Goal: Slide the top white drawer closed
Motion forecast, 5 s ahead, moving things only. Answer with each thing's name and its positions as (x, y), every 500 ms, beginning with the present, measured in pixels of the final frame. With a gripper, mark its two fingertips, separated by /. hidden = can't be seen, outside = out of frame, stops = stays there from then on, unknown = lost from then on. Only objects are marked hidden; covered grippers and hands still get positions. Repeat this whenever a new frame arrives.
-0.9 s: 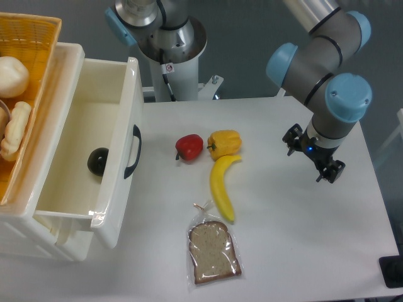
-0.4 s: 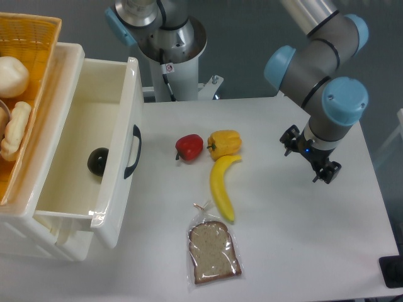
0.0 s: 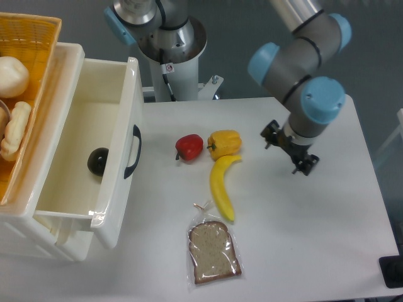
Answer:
white drawer with black handle: (93, 150) (93, 150) (93, 150) (93, 150) (93, 150) (93, 150) (86, 149) (72, 149) (57, 149) (48, 148) (46, 148)
black ball: (99, 162) (99, 162) (99, 162) (99, 162) (99, 162) (99, 162) (93, 161) (79, 160) (64, 160) hidden hidden
gripper: (294, 169)/(270, 146) (259, 175)/(235, 159) (203, 174)/(197, 171) (169, 156)/(165, 153) (156, 157)/(152, 155) (147, 157)/(143, 155) (141, 153)/(137, 150) (129, 153)/(125, 150) (107, 156)/(104, 154) (99, 163)/(95, 160) (94, 163)/(90, 161)

